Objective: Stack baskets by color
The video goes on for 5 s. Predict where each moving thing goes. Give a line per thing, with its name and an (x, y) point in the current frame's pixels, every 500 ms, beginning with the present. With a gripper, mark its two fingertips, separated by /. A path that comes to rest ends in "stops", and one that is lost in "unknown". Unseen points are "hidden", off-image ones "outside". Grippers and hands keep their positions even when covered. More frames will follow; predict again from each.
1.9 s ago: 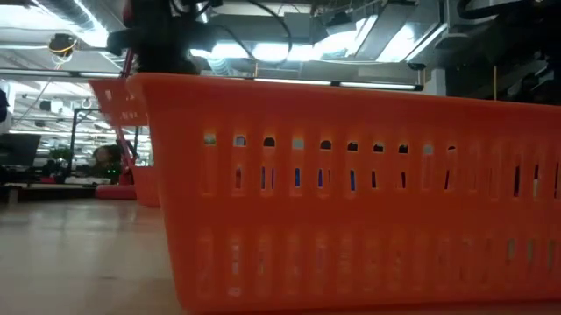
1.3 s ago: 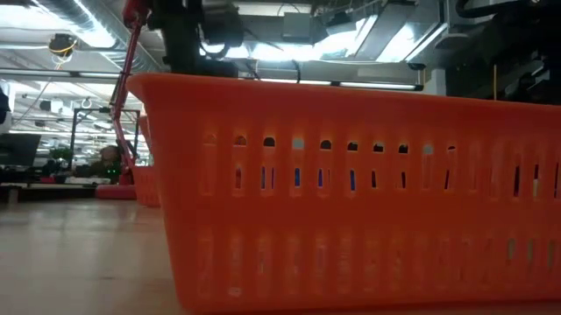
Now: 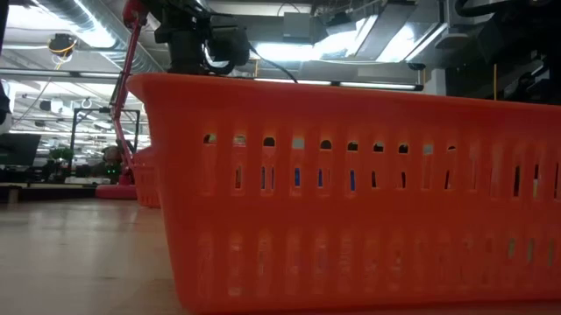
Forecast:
orange plastic basket: (368, 195) (368, 195) (368, 195) (368, 195) (368, 195) (350, 191) (284, 119) (234, 84) (210, 103) (195, 121) (192, 139)
robot's left gripper: (201, 152)/(200, 152) (200, 152)/(198, 151) (242, 99)/(241, 91) (279, 109)/(281, 89) (305, 125)/(309, 105) (263, 180)/(265, 171) (243, 185)/(243, 184) (184, 49)/(184, 49) (182, 94)/(182, 94) (189, 105)/(189, 105) (187, 140)/(187, 140)

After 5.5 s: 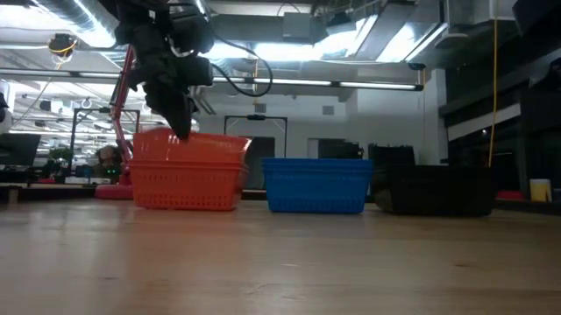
orange plastic basket: (190, 157) (188, 167) (185, 177) stops
robot's left gripper: (187, 139)/(187, 138) (198, 129)/(196, 128) (180, 115)/(181, 112) (146, 79)/(143, 72) (141, 75)/(134, 69) (135, 81)/(127, 75) stops
robot's right gripper: outside outside outside outside outside outside (479, 61)/(458, 72) (493, 71)/(473, 78) (491, 109)/(472, 113) (497, 67)/(478, 74) (500, 52)/(480, 60)

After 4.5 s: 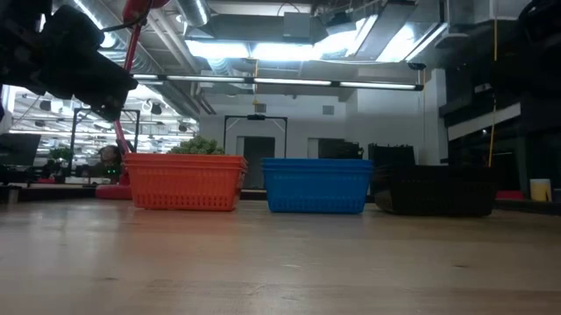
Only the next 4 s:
robot's right gripper: (497, 67)/(478, 74) (500, 52)/(480, 60) (500, 52)/(480, 60) (499, 52)/(480, 60) (499, 52)/(480, 60) (499, 52)/(480, 60) (494, 55)/(476, 62) (477, 57)/(462, 64) (477, 57)/(462, 64)

